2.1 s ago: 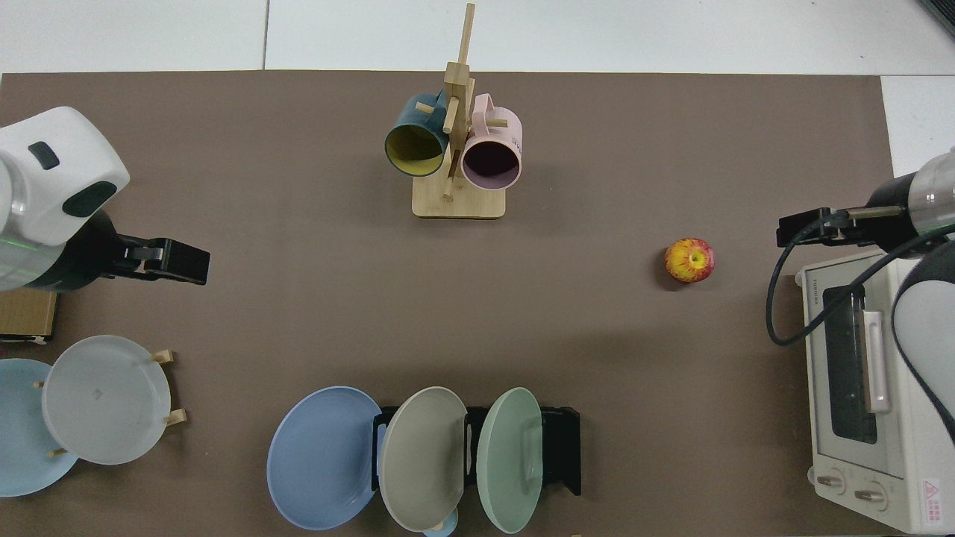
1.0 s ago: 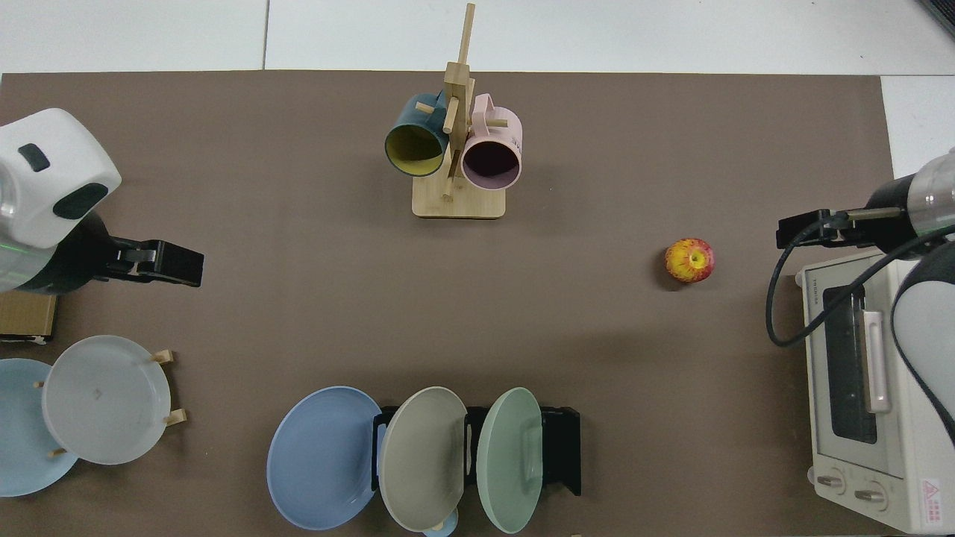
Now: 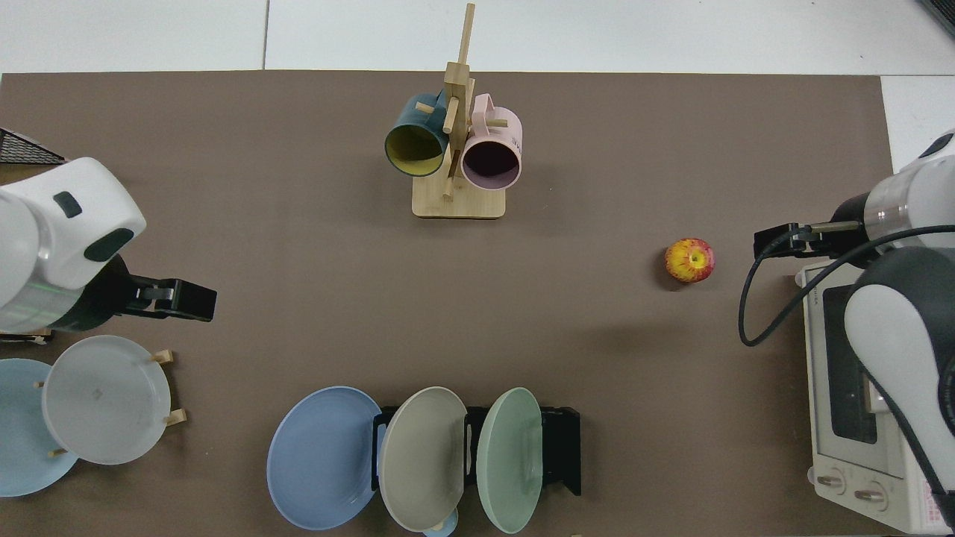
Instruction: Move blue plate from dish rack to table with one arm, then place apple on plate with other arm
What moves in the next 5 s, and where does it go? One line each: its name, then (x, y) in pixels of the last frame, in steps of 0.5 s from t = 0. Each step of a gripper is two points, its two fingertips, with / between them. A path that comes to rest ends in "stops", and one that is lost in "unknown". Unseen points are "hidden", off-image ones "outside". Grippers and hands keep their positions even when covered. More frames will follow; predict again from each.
blue plate: (325, 458) (325, 458) (325, 458) (326, 458) (322, 452) (287, 417) (289, 353) (350, 299) (405, 287) (445, 291) (448, 292)
robot's left gripper: (206, 310)/(123, 306) (279, 385)/(211, 379) (310, 442)/(249, 431) (309, 459)/(273, 452) (291, 453)/(282, 451) (239, 424)/(229, 422) (238, 358)/(229, 358) (313, 304)/(307, 306) (379, 298)/(373, 300) (404, 293)/(385, 296) (393, 277)/(347, 284)
robot's right gripper: (831, 252)/(760, 253) (800, 252)/(734, 253) (771, 251)/(710, 252) (735, 242)/(679, 245) (720, 246)/(667, 251) (715, 254)/(664, 258) (712, 258)/(661, 262) (710, 260)/(660, 264) (702, 264)/(663, 267) (705, 260)/(664, 264) (732, 252)/(685, 256)

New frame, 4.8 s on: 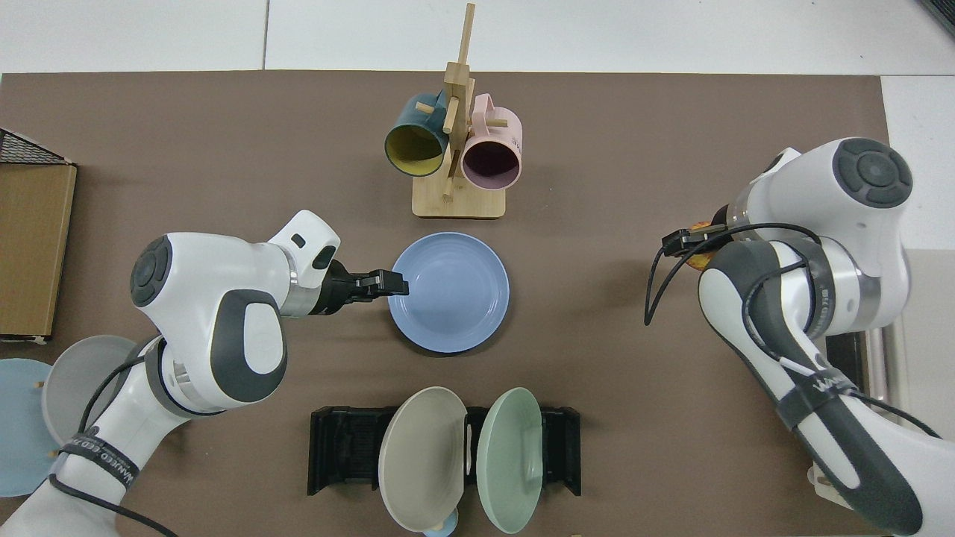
red-yellow apple: (701, 246) (707, 253) (639, 267) (578, 283) hidden hidden hidden hidden hidden (449, 304) (449, 304)
robot's left gripper: (406, 288)/(373, 295) (320, 275)/(259, 272) (258, 278)/(182, 272) (224, 272)/(144, 263) (223, 274)/(142, 264) (217, 278)/(135, 269) (209, 278)/(126, 270) (203, 277)/(119, 270) stops
robot's right gripper: (721, 249)/(677, 253) (723, 256)/(675, 258) (657, 272)/(609, 270) (564, 293)/(517, 287) (496, 318)/(452, 313) (472, 313)/(431, 308) (469, 310)/(429, 305) (475, 301)/(423, 307) (486, 277)/(427, 275) (581, 253)/(520, 258) (689, 251)/(628, 261)

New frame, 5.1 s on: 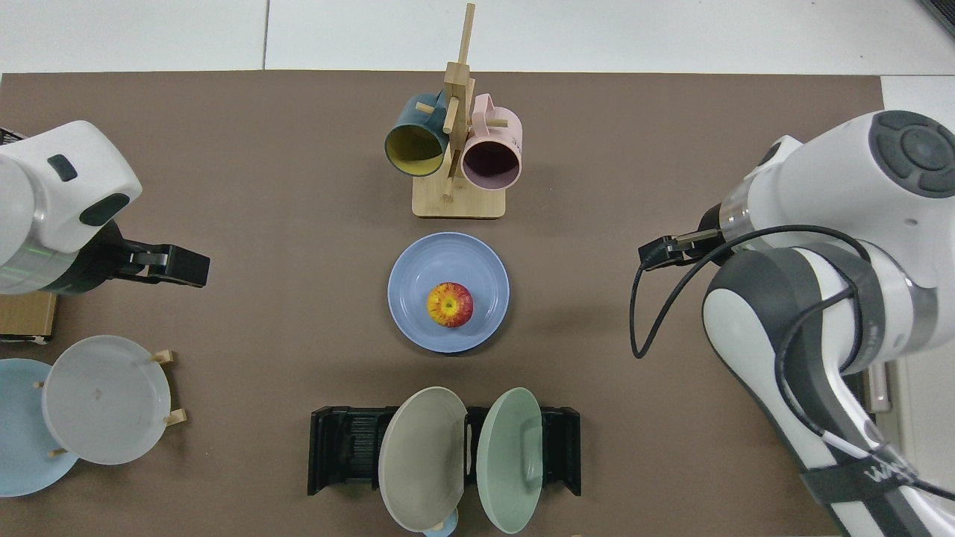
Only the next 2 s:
robot's right gripper: (709, 256)/(647, 264) (818, 252)/(748, 252) (859, 244)/(785, 242) (899, 253)/(819, 252) (862, 243)/(788, 241)

